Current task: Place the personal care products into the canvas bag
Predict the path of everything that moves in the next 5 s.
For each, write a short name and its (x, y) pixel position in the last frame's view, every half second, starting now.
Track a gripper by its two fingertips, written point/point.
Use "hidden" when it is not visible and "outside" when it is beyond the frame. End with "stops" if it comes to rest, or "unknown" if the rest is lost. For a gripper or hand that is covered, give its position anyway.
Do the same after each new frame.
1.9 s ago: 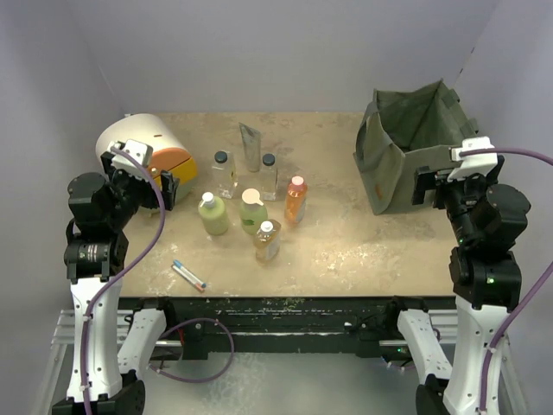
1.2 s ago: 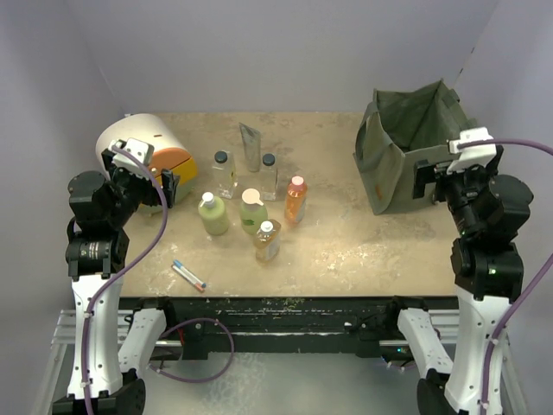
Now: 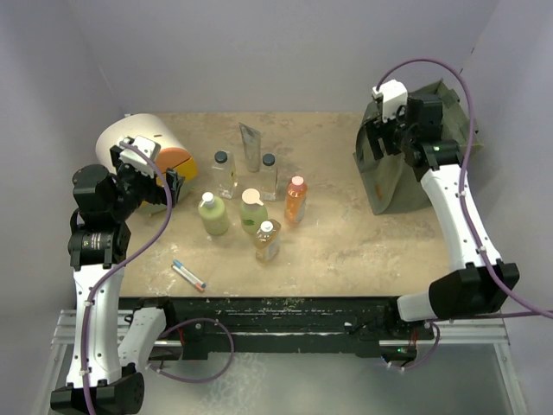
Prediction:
green canvas bag: (416, 147) (416, 148) (388, 165) (371, 168) (366, 169) (365, 169) (366, 170) (370, 177) (372, 182) stops
robot's left gripper: (150, 161)/(183, 176) (151, 161)/(184, 176) (153, 163)/(185, 179) (155, 165)/(186, 179) (154, 163)/(186, 178) (156, 162)/(187, 178) (157, 164)/(188, 181) (159, 166)/(190, 184) (160, 168)/(191, 186) (155, 169)/(187, 186) (148, 170)/(181, 183)
robot's right gripper: (374, 143)/(401, 130) (383, 141)/(388, 139) (368, 155)/(368, 155) (341, 169)/(343, 168) (329, 172)/(349, 157) (384, 141)/(413, 131) (407, 144)/(422, 140) (415, 159)/(416, 159) (407, 176)/(432, 169) (385, 145)/(413, 129) (298, 160)/(314, 134)

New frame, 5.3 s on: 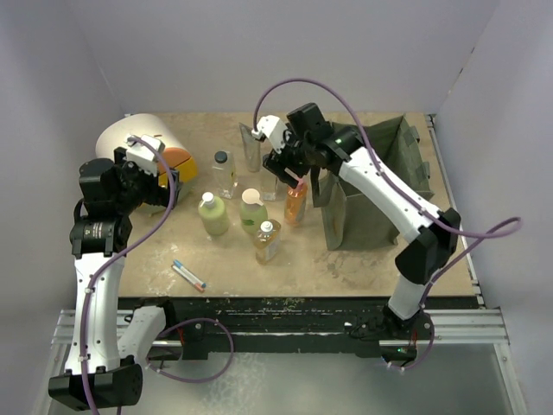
orange bottle with pink cap: (296, 201) (296, 201) (296, 201) (296, 200) (296, 191) (295, 170) (301, 147) (335, 130) (380, 133) (378, 159) (375, 165)
robot's left gripper: (149, 168)/(182, 182) (150, 168)/(183, 183) (151, 169)/(183, 183) (152, 169)/(184, 184) (154, 172)/(186, 186) (155, 172)/(187, 186) (156, 172)/(187, 186) (158, 172)/(188, 186) (161, 173)/(191, 188) stops
robot's right gripper: (282, 179)/(294, 156) (289, 192)/(299, 175) (294, 192)/(302, 179) (294, 190)/(300, 182) (296, 185)/(301, 177) (293, 163)/(298, 155) (295, 131)/(302, 122) (325, 112)/(334, 101) (386, 96)/(400, 88) (378, 137)/(388, 133) (376, 146)/(386, 142)

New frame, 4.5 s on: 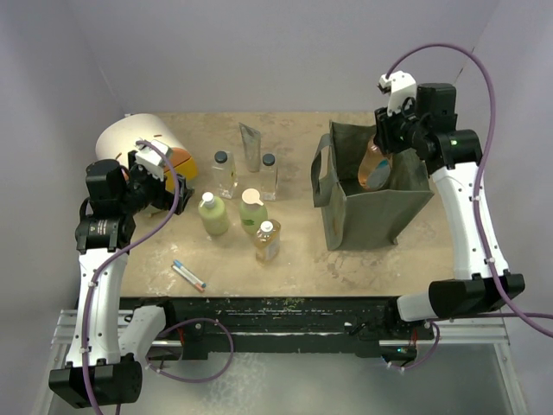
orange bottle with pink cap: (377, 162) (375, 165) (376, 162) (375, 168) (373, 173) stops
robot's right gripper: (377, 138)/(387, 134) (376, 146)/(386, 143) (377, 143)/(386, 139) (376, 150)/(385, 146) (374, 155)/(383, 151) (373, 156)/(381, 153) (369, 150)/(391, 141) (370, 136)/(394, 124) (346, 137)/(368, 116) (291, 145)/(305, 118) (260, 157)/(274, 133)

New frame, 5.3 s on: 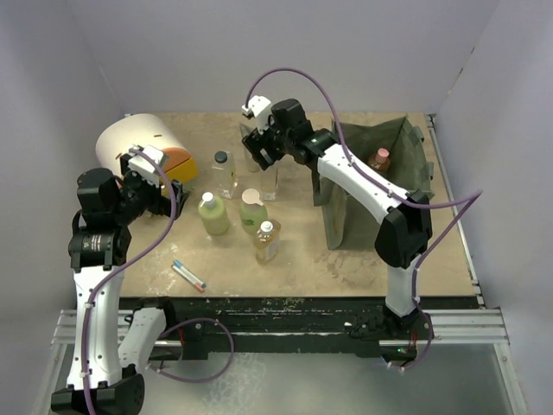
clear bottle with dark cap: (269, 177) (269, 177) (270, 180) (270, 181) (271, 181) (271, 181) (285, 158) (304, 127) (341, 130) (380, 157) (367, 163)
robot's right gripper: (255, 157)/(273, 138) (256, 165)/(276, 147) (261, 179)/(280, 161) (263, 178)/(278, 163) (267, 176)/(277, 167) (267, 177)/(277, 168) (265, 150)/(276, 138) (288, 118)/(302, 105) (365, 109)/(384, 99) (374, 150)/(392, 143) (356, 161)/(370, 156)

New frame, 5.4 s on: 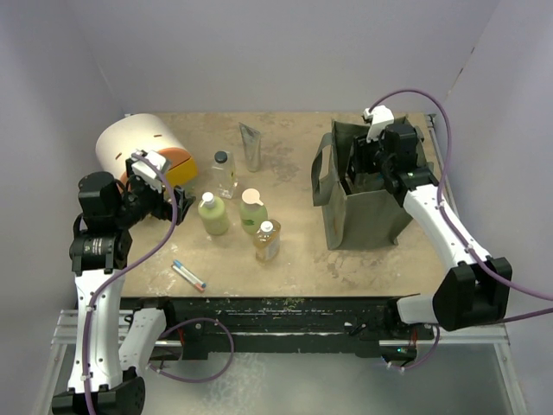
robot's left gripper: (165, 178)/(194, 196) (165, 178)/(194, 196) (165, 178)/(194, 196) (165, 178)/(194, 197) (166, 181)/(195, 200) (166, 181)/(195, 200) (166, 181)/(195, 200) (164, 181)/(194, 200) (163, 178)/(192, 197) (202, 180)/(220, 208) (209, 169)/(227, 196)
robot's right gripper: (355, 156)/(370, 152) (357, 153)/(372, 149) (355, 159)/(370, 156) (354, 166)/(369, 162) (353, 166)/(367, 162) (352, 164)/(371, 158) (354, 155)/(377, 148) (359, 137)/(386, 129) (353, 128)/(380, 110) (334, 170)/(349, 137) (297, 208)/(296, 173)

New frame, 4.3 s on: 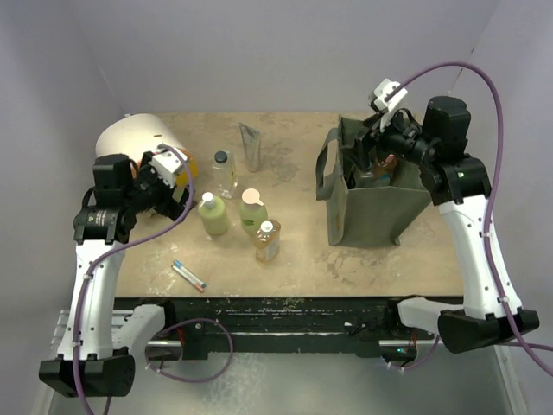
amber bottle with white cap: (267, 241) (267, 241) (267, 241) (267, 241) (267, 242) (267, 242) (267, 243) (268, 244) (268, 244) (272, 233) (279, 203)
robot's left gripper: (172, 179)/(197, 202) (209, 176)/(225, 205) (201, 164)/(223, 188) (189, 161)/(216, 180) (180, 161)/(208, 178) (181, 162)/(209, 179) (181, 161)/(208, 179) (181, 162)/(208, 180) (181, 163)/(209, 181) (180, 165)/(208, 183) (177, 166)/(205, 182)
robot's right gripper: (341, 147)/(363, 122) (319, 193)/(325, 156) (286, 226)/(279, 195) (269, 244)/(259, 217) (268, 247)/(258, 224) (264, 247)/(258, 229) (266, 253)/(263, 231) (266, 254)/(263, 233) (264, 250)/(262, 232) (271, 245)/(269, 228) (274, 208)/(274, 188)

